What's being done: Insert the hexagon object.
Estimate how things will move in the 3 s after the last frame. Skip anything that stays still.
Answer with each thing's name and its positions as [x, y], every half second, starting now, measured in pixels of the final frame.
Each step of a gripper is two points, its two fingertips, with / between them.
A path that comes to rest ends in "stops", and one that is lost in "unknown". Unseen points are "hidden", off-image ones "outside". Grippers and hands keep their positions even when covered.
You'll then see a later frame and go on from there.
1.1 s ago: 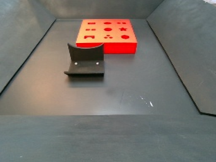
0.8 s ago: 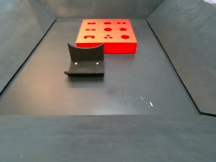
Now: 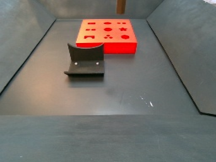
brown hexagonal peg: [121, 5] [126, 12] [126, 17] [126, 22] [127, 24] [126, 25] [125, 29]
robot gripper: outside [121, 6]/[132, 6] [121, 14]/[132, 14] [121, 19]/[132, 19] [122, 21]/[133, 21] [121, 23]/[132, 23] [120, 27]/[131, 27]

